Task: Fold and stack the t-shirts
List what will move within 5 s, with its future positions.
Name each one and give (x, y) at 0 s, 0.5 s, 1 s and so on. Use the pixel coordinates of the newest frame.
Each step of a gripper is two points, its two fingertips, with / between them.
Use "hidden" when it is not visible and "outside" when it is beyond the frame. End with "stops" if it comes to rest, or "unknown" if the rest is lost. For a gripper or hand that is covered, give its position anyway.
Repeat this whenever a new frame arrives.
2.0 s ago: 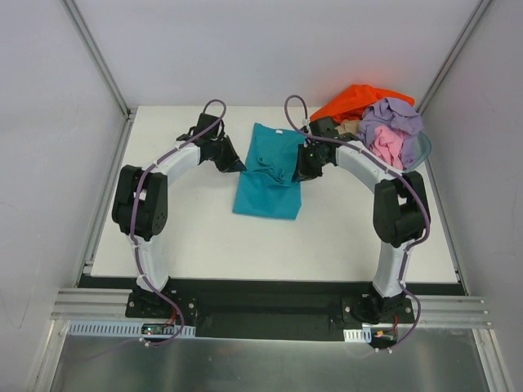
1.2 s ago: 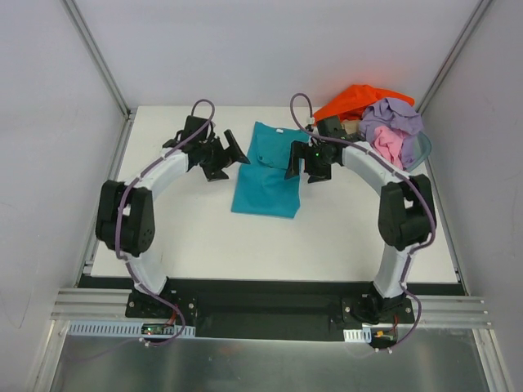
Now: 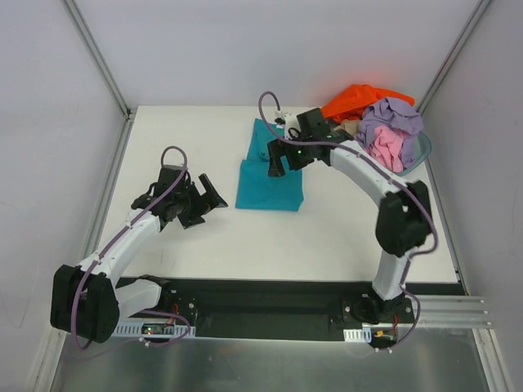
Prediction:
teal t-shirt: (273, 166) (273, 166) (273, 166) (274, 166) (272, 179) (261, 226) (254, 244) (255, 237) stops
robot's left gripper: (204, 219)/(226, 204) (188, 218)/(211, 202) (170, 226)/(194, 209) (167, 228)/(192, 210) (166, 229)/(191, 211) (166, 229)/(191, 211) (166, 229)/(191, 211) (168, 230)/(192, 212) (174, 228)/(198, 211) (190, 221)/(212, 205) (236, 226)/(257, 222)
robot's right gripper: (269, 174)/(289, 165) (276, 187)/(289, 162) (261, 209)/(265, 186) (268, 213)/(271, 197) (268, 210)/(268, 209) (250, 241)/(250, 241) (254, 235)/(255, 235) (260, 220)/(261, 220) (264, 212)/(268, 212) (265, 209)/(282, 206) (263, 228)/(280, 227)

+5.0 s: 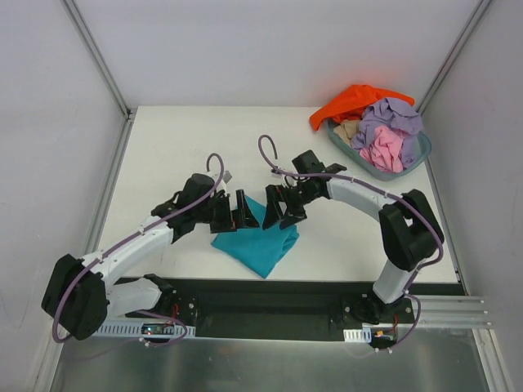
teal t-shirt: (256, 235) (259, 235) (262, 234) (263, 234) (265, 234) (295, 224) (344, 214) (377, 214) (399, 214) (406, 215) (406, 215)
robot's left gripper: (237, 227)/(258, 223) (243, 240)/(264, 236) (246, 239)/(268, 236) (213, 215)/(239, 209) (200, 225)/(226, 217) (199, 226)/(225, 217) (191, 215)/(217, 205) (186, 207)/(213, 196) (187, 204)/(213, 193) (186, 202)/(212, 191) (180, 202)/(206, 191)
robot's right gripper: (263, 228)/(280, 227) (270, 230)/(288, 231) (272, 209)/(292, 204) (289, 209)/(314, 208) (288, 240)/(296, 241) (319, 225)/(320, 225) (372, 217)/(374, 217) (405, 215)/(407, 215) (431, 216)/(439, 215) (403, 184)/(435, 182) (346, 185)/(374, 185)

